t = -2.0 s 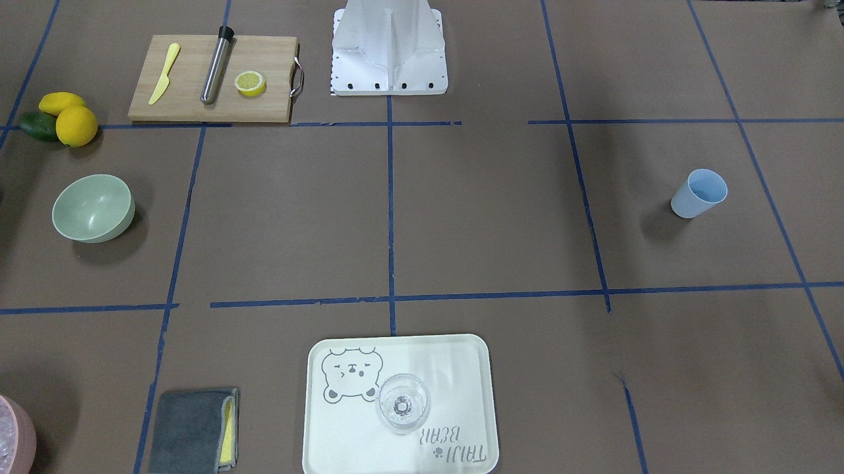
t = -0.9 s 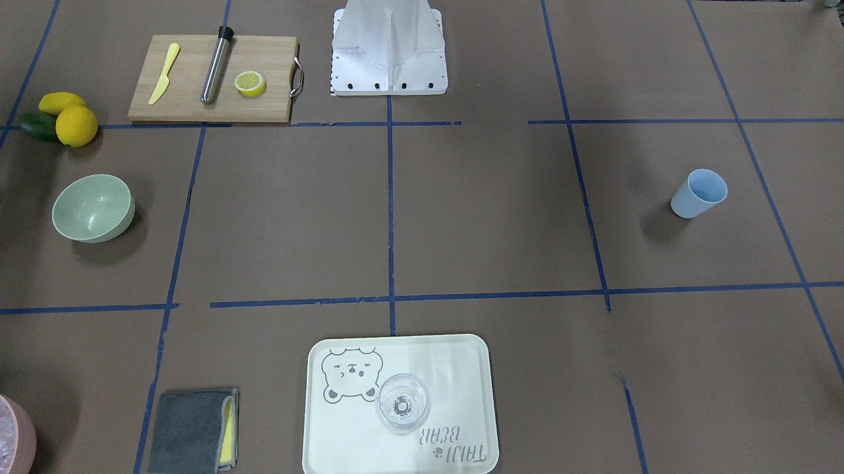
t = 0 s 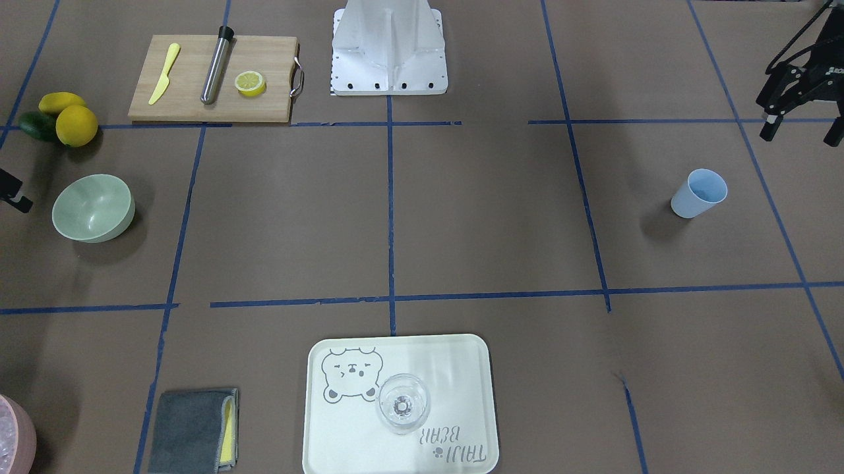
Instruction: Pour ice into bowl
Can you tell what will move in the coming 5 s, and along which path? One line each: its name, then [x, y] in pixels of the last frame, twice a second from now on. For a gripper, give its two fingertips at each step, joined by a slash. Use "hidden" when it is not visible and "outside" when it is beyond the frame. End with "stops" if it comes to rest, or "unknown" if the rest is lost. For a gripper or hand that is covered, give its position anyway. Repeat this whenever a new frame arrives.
green bowl: [94, 208] [94, 208] [94, 208] [105, 201] [121, 191] [213, 188] [304, 185] [377, 187] [425, 197] [450, 202] [466, 205]
robot's left gripper: [829, 144]/[769, 138] [789, 149]/[733, 146] [775, 147]/[720, 145] [747, 145]/[697, 144] [697, 144]/[653, 145] [682, 146]/[641, 150] [695, 156]/[655, 160] [708, 168]/[669, 170] [695, 179]/[656, 181] [695, 185]/[656, 187] [711, 189]/[670, 193]
robot's right gripper: [26, 211]/outside [63, 205]/[20, 208] [86, 209]/[46, 212] [88, 206]/[77, 207] [96, 199]/[94, 199] [164, 205]/[162, 205] [281, 192]/[279, 192] [348, 187]/[346, 187] [393, 197]/[391, 197] [419, 206]/[417, 206] [436, 209]/[435, 209]

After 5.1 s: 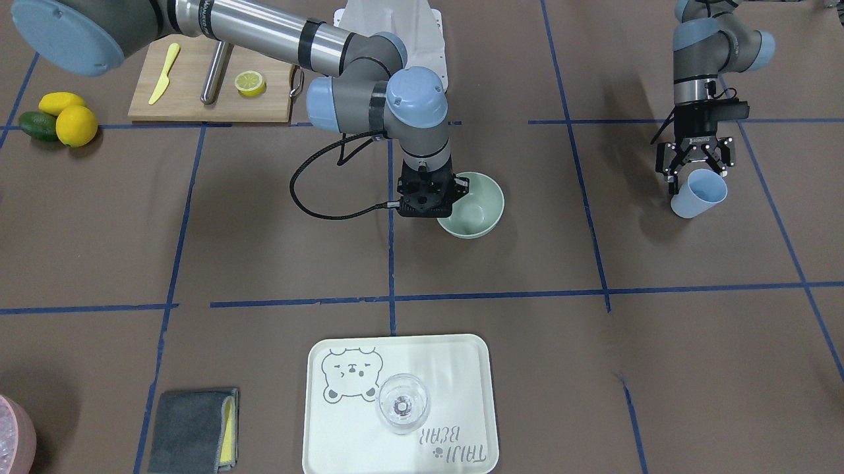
light blue cup: [699, 194] [698, 195] [697, 196] [656, 197] [600, 199] [551, 199] [547, 194] [544, 188] stops
ice cubes: hidden hidden hidden hidden hidden [550, 204] hidden hidden hidden hidden [475, 213]
robot's left gripper: [715, 191]/[674, 194] [716, 199]/[677, 203] [708, 205]/[677, 208] [690, 199]/[655, 199] [607, 208]/[570, 207] [570, 208]/[533, 211] [558, 189]/[530, 198] [551, 183]/[536, 195] [548, 185]/[547, 197] stops
robot's right gripper: [438, 209]/[436, 209] [455, 204]/[432, 203] [468, 197]/[423, 197] [393, 210]/[347, 208] [356, 212]/[311, 211] [355, 211]/[310, 210] [357, 209]/[312, 209] stops

